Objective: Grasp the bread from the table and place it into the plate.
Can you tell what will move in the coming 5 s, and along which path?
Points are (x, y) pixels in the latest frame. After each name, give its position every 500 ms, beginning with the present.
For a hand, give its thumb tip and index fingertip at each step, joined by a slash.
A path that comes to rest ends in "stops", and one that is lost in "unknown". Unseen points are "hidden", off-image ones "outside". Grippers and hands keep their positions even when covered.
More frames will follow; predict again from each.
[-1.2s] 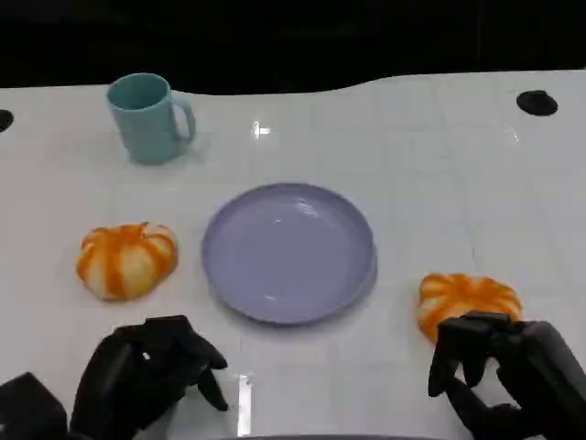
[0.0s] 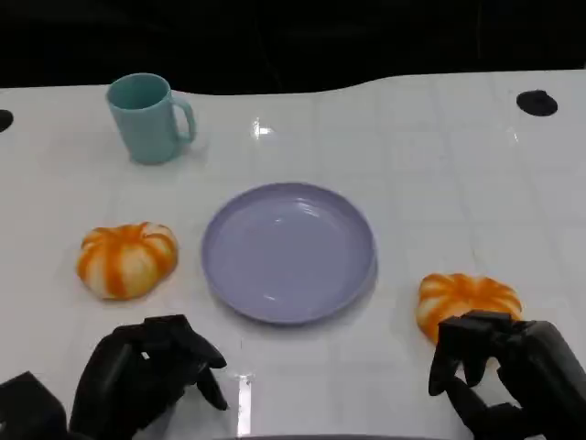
orange-striped bread bun: (469, 317) (469, 317) (469, 317) (469, 317) (469, 317) (462, 294) (463, 265) (416, 229) (344, 216) (308, 227) (295, 248)
right robot hand: (447, 380)/(432, 393) (450, 376)/(423, 345) (456, 377)/(410, 274) (461, 374)/(415, 277) (465, 372)/(420, 281) (451, 335)/(419, 279) (448, 308)/(428, 267) (400, 270)/(386, 230) (329, 258)/(314, 216) (301, 264)/(277, 212) (293, 269)/(261, 201)

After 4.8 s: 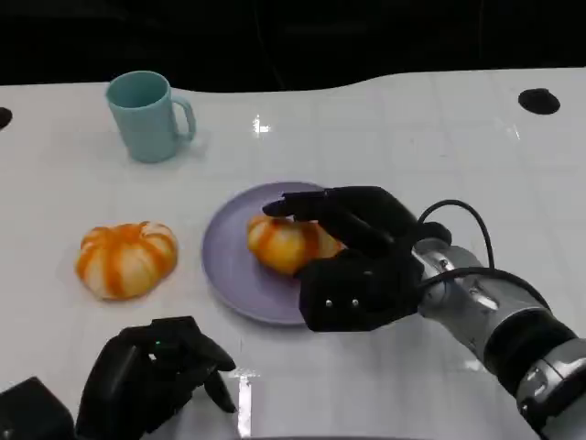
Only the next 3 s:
orange-striped bread bun: (295, 237) (295, 264) stops
left robot hand: (233, 412)/(233, 368) (233, 412)/(233, 368) (233, 411)/(233, 367) (233, 409)/(233, 364) (232, 406)/(233, 361) (232, 404)/(232, 356) (232, 402)/(232, 356)
right robot hand: (296, 271)/(264, 209) (289, 265)/(258, 188) (321, 291)/(287, 203) (372, 320)/(348, 305) (427, 348)/(406, 361) (442, 371)/(423, 385) (446, 374)/(428, 387)

